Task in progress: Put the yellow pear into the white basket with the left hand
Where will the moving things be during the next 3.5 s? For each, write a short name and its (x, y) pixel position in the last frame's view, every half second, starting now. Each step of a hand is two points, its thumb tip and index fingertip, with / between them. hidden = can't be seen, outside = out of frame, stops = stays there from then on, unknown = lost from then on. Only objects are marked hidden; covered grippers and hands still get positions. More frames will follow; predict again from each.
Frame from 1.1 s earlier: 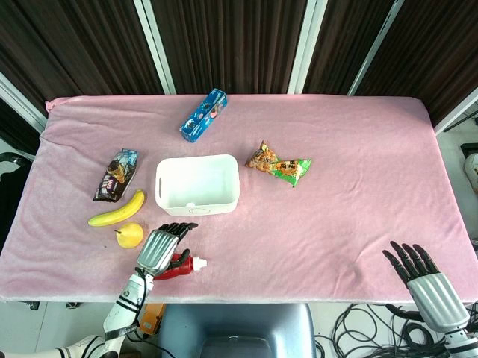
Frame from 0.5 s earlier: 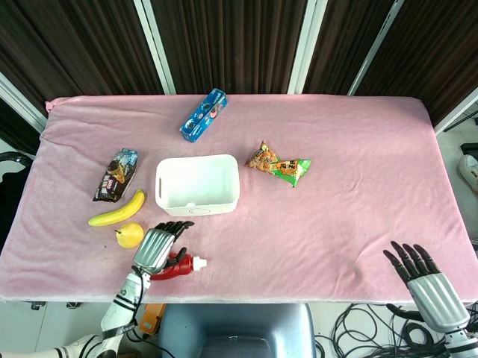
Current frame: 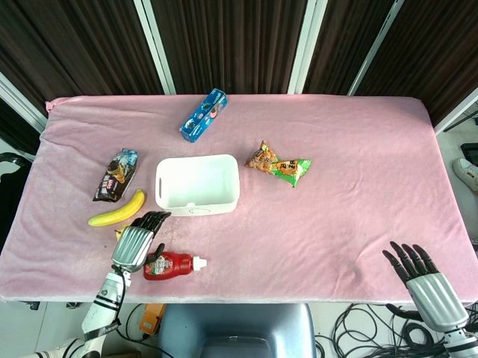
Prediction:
yellow pear: (130, 235) (130, 235) (129, 234) (131, 218) (134, 193) (175, 177) (186, 179) (187, 180)
left robot hand: (162, 245)/(170, 213) (141, 247)/(145, 211) (131, 245)/(133, 216) (130, 230)/(133, 204) (134, 207)/(136, 179) (171, 192)/(175, 160) (159, 206)/(160, 163) (101, 239)/(101, 197)

